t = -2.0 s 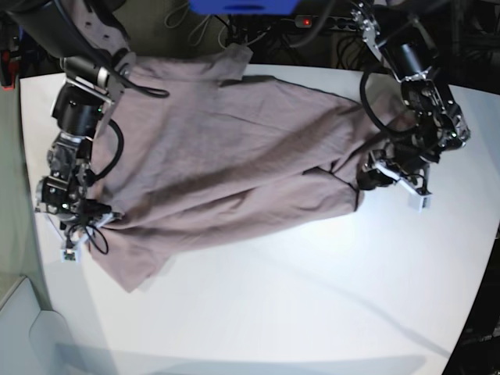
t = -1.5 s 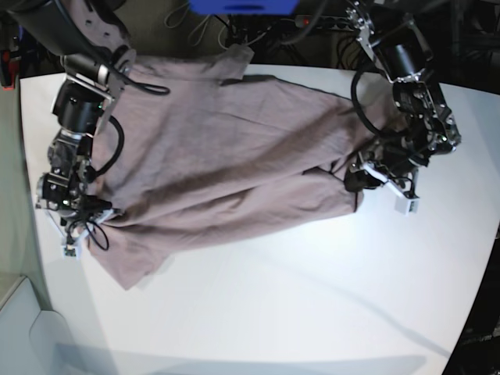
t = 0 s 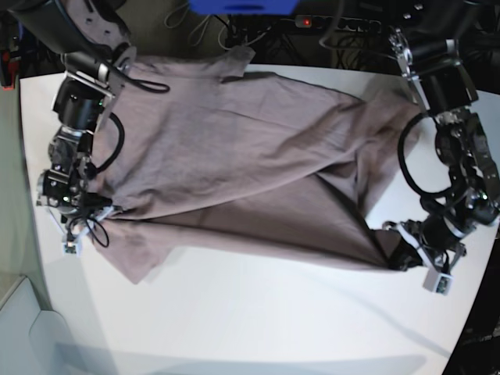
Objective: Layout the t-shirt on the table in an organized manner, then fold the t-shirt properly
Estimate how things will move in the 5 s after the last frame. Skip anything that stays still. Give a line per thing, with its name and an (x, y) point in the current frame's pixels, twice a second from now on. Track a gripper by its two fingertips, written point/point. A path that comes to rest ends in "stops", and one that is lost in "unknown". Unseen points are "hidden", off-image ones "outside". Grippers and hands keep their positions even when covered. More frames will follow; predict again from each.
mauve t-shirt: (233, 166) (246, 181) (241, 172) (241, 169) (241, 165) (246, 160) (268, 148) stops
robot's left gripper: (393, 263)/(392, 263) (378, 322)/(378, 321) (375, 312)/(360, 304) (416, 273)/(400, 269) (382, 184)/(382, 184) (412, 133)/(412, 133) (437, 131)/(437, 131) (442, 155)/(438, 154) (430, 163)/(422, 163) (427, 160)/(419, 159) (427, 159)/(419, 158)
robot's right gripper: (90, 220)/(89, 220) (85, 211)/(84, 210) (70, 212)/(69, 212) (70, 207)/(69, 207) (65, 215)/(56, 213) (73, 203)/(64, 203) (134, 182)/(125, 185) (148, 169)/(139, 172) (145, 170)/(136, 172) (182, 162)/(173, 166) (271, 136)/(264, 142)

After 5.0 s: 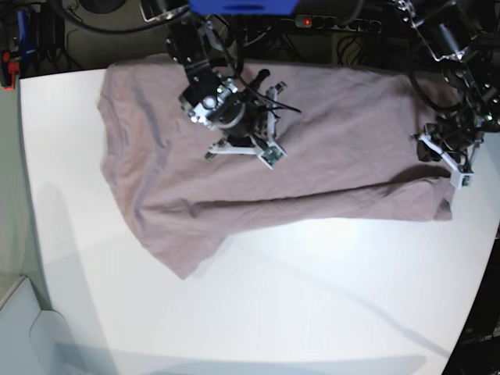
mauve t-shirt: (268, 148) (272, 148) (272, 148) (272, 148) (272, 148) (273, 150) (277, 153) (277, 155) stops
robot's left gripper: (427, 159)/(419, 158) (455, 172)/(437, 172) (451, 175)/(422, 177) (440, 182)/(413, 186) (433, 190)/(420, 192) (420, 187)/(419, 188) (438, 253)/(437, 253) (409, 295)/(398, 296) (444, 239)/(437, 240) (413, 201)/(409, 202) (415, 197)/(411, 198)
robot's right gripper: (271, 136)/(264, 142) (280, 142)/(278, 143) (280, 142)/(278, 143) (279, 142)/(278, 143) (279, 144)/(278, 145) (279, 144)/(278, 145) (279, 145)/(278, 146) (279, 144)/(278, 145) (271, 155)/(270, 156) (206, 240)/(205, 241) (191, 267)/(173, 278)

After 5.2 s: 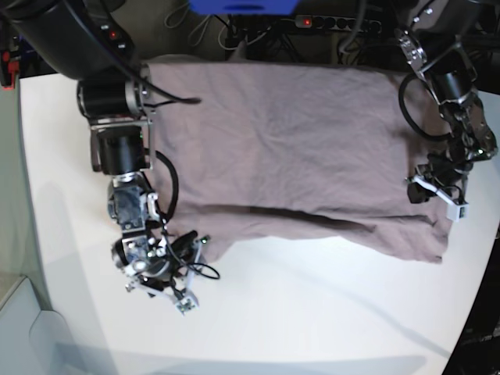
mauve t-shirt: (280, 158) (280, 158) (277, 162) (275, 163) (273, 159) (270, 156) (270, 156) (270, 156) (270, 157) (269, 159) (268, 162)
robot's right gripper: (197, 269)/(176, 281) (180, 254)/(160, 261) (152, 271)/(150, 272) (131, 312)/(129, 313) (165, 213)/(163, 215) (156, 164)/(148, 179) (123, 189)/(111, 206) (132, 194)/(119, 210) (157, 190)/(145, 207) (149, 212)/(148, 213) (137, 285)/(137, 286)

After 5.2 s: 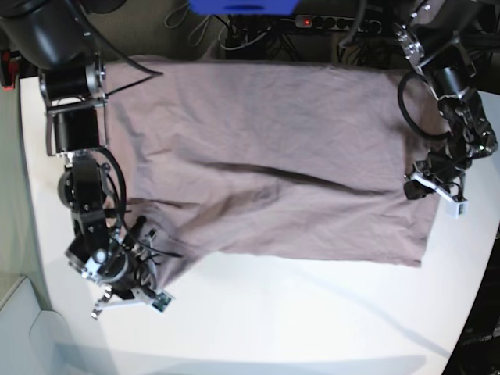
mauve t-shirt: (267, 162) (265, 164) (264, 164) (264, 165) (264, 166) (253, 169) (225, 174) (214, 177) (214, 177) (215, 178) (230, 181)
robot's left gripper: (412, 195)/(408, 196) (413, 192)/(409, 192) (419, 190)/(415, 191) (410, 222)/(406, 222) (400, 218)/(396, 219) (390, 235)/(385, 236) (438, 268)/(429, 271) (403, 185)/(394, 185) (394, 227)/(384, 226) (331, 191)/(321, 189) (363, 217)/(355, 218)
robot's right gripper: (143, 290)/(143, 290) (137, 333)/(126, 340) (149, 287)/(129, 299) (179, 207)/(159, 221) (158, 205)/(158, 205) (147, 243)/(147, 243) (96, 289)/(96, 289) (135, 215)/(134, 215) (122, 202)/(122, 203) (106, 208)/(105, 209) (107, 201)/(106, 201)

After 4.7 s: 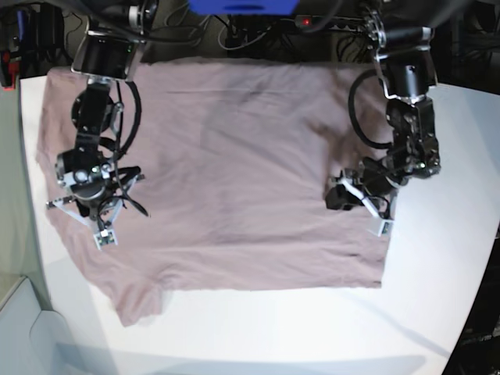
mauve t-shirt: (216, 179) (238, 182) (240, 182) (242, 183) (241, 187) (238, 192) (238, 192) (241, 198) (244, 206) stops
robot's left gripper: (340, 202)/(332, 201) (366, 222)/(358, 223) (388, 233)/(379, 233) (366, 209)/(357, 208) (374, 206)/(365, 206) (375, 238)/(367, 239) (363, 191)/(354, 188) (373, 199)/(365, 200) (383, 218)/(375, 218) (405, 210)/(396, 210) (430, 201)/(422, 202)
robot's right gripper: (105, 209)/(105, 209) (108, 195)/(108, 195) (109, 189)/(108, 189) (113, 193)/(113, 194) (130, 215)/(129, 216) (112, 248)/(111, 249) (109, 198)/(108, 198) (126, 179)/(126, 179) (137, 206)/(136, 206) (111, 211)/(110, 211) (120, 153)/(119, 153)

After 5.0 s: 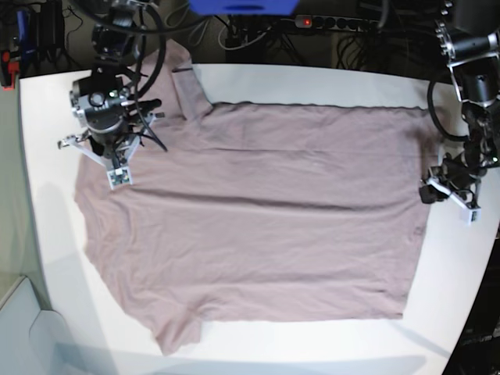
robot's left gripper: (430, 201)/(422, 202) (459, 207)/(450, 208) (459, 158)/(449, 156) (464, 135)/(431, 131) (455, 126)/(422, 123) (437, 121)/(434, 121) (430, 127)/(429, 127) stops
robot's right gripper: (120, 153)/(119, 153) (119, 146)/(118, 146) (113, 141)/(112, 141) (117, 134)/(105, 138) (118, 132)/(102, 136) (111, 129)/(95, 133) (127, 99)/(107, 105) (129, 84)/(108, 91) (139, 86)/(118, 93) (144, 89)/(128, 94) (133, 91)/(132, 91)

